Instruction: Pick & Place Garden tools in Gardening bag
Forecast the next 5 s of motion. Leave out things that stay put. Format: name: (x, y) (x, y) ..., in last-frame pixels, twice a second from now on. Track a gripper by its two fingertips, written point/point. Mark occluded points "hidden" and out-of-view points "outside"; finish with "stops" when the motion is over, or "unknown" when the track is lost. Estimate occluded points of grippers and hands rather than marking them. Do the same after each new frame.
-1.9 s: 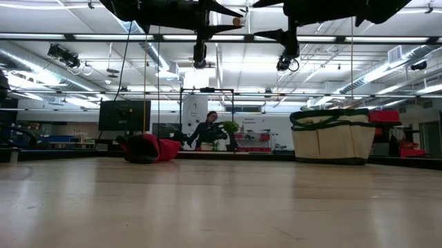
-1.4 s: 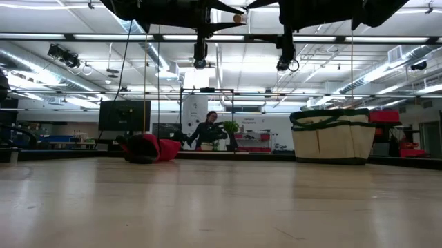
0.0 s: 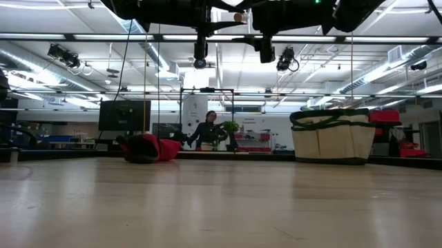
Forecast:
wooden-handled hand rake: (240, 17) (240, 17) (240, 16) (240, 14) (240, 15) (241, 16) (242, 17) (244, 16) (247, 13) (254, 12) (266, 8)
robot's left gripper: (243, 22)/(244, 13) (243, 22)/(244, 13) (243, 22)/(244, 14) (244, 18)/(245, 9) (244, 19)/(245, 10) (244, 19)/(245, 10) (244, 21)/(245, 8) (243, 25)/(245, 5) (244, 11)/outside (242, 18)/outside (236, 39)/(239, 22)
robot's right gripper: (232, 39)/(230, 12) (235, 38)/(232, 11) (240, 36)/(238, 10) (238, 33)/(236, 8) (238, 26)/(236, 14) (237, 23)/(237, 17) (237, 23)/(237, 17) (238, 22)/(237, 16) (242, 17)/(242, 11) (247, 18)/(247, 12) (261, 10)/(262, 5)

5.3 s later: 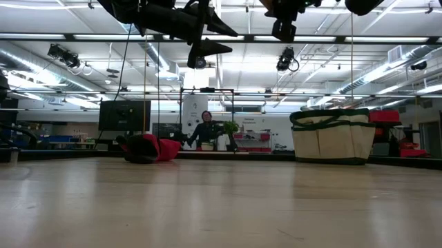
wooden-handled hand rake: (272, 8) (283, 3) (290, 4) (289, 15) (288, 22) (284, 26) (275, 29) (279, 26) (294, 20) (310, 21) (324, 37)
robot's left gripper: (232, 50)/(237, 36) (231, 40)/(235, 28) (230, 33)/(232, 23) stops
robot's right gripper: (265, 13)/(267, 8) (275, 5)/outside (285, 9)/(287, 5) (285, 22)/(288, 19) (283, 29)/(286, 27) (277, 29)/(280, 28) (267, 33)/(270, 32) (266, 28)/(268, 29) (288, 19)/(290, 21) (305, 12)/(307, 15) (320, 24)/(322, 26)

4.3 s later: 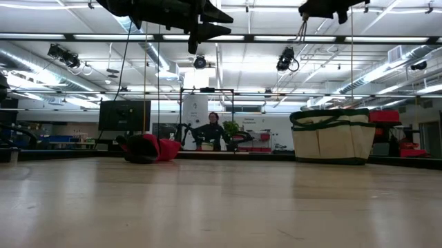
wooden-handled hand rake: (305, 15) (318, 31) (332, 46) (342, 71) (346, 84) hidden hidden hidden hidden hidden hidden
robot's left gripper: (231, 31)/(233, 22) (231, 31)/(233, 22) (231, 31)/(233, 22) (231, 31)/(233, 22) (231, 31)/(233, 21) (231, 31)/(233, 21) (230, 30)/(232, 20) (213, 30)/(216, 21) (210, 35)/(214, 27) (191, 64)/(200, 56) (185, 68)/(198, 60)
robot's right gripper: (299, 11)/(300, 13) (315, 18)/(317, 20) (326, 41)/(328, 42) (333, 71)/(337, 72) (338, 86)/(342, 86) (335, 85)/(341, 87) (329, 84)/(341, 87) (328, 83)/(340, 86) (326, 83)/(336, 86) stops

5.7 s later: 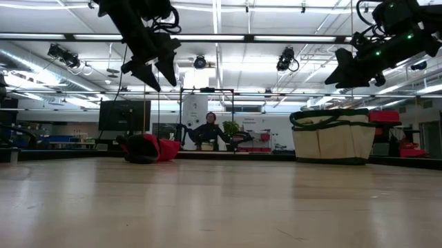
robot's left gripper: (160, 89)/(175, 84) (152, 109)/(169, 107) (136, 119)/(154, 120) (132, 138)/(150, 141) (137, 144)/(155, 147) (137, 144)/(156, 147) (142, 131)/(160, 132) (138, 132)/(157, 133) (132, 142)/(153, 143) (131, 157)/(153, 156) (136, 159)/(147, 158)

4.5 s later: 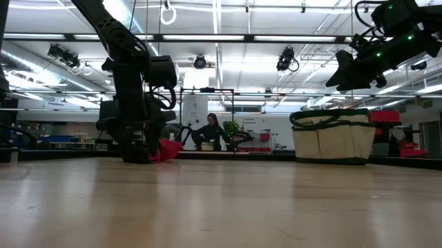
red and black gardening gloves: (151, 151) (151, 150) (156, 147) (161, 144) (167, 141) (201, 110) (218, 94) (228, 81) (237, 59) (244, 38) (245, 33)
robot's left gripper: (131, 157)/(153, 156) (136, 159)/(147, 158) (139, 158)/(144, 158) (140, 158)/(143, 158) (155, 148)/(157, 147) (192, 113)/(194, 112) (208, 100)/(209, 99) (221, 86)/(222, 84) (235, 63)/(235, 61) (241, 41)/(242, 39) (242, 36)/(243, 33)
robot's right gripper: (326, 85)/(336, 89) (326, 85)/(336, 89) (326, 85)/(336, 89) (326, 86)/(336, 90) (326, 86)/(336, 90) (325, 86)/(335, 90) (322, 84)/(330, 89) (315, 69)/(321, 74) (311, 49)/(315, 51) (310, 15)/(314, 18) (298, 5)/(302, 7)

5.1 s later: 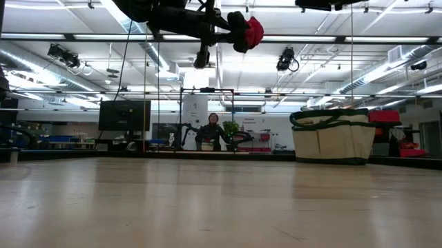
red and black gardening gloves: (245, 32) (245, 33) (245, 33) (245, 33) (247, 29) (250, 23) (254, 18) stops
robot's left gripper: (242, 36)/(243, 34) (242, 37)/(243, 35) (242, 37)/(243, 35) (242, 36)/(242, 34) (242, 33)/(243, 31) (246, 27)/(246, 24) (249, 19)/(250, 16) stops
robot's right gripper: (296, 3)/(299, 5) outside (282, 4)/outside (277, 8)/outside (271, 25)/(265, 2) (263, 38)/(257, 10) (261, 37)/(254, 7) (255, 36)/(249, 6) (256, 37)/(250, 10) (255, 31)/(251, 14) (254, 29)/(251, 17)

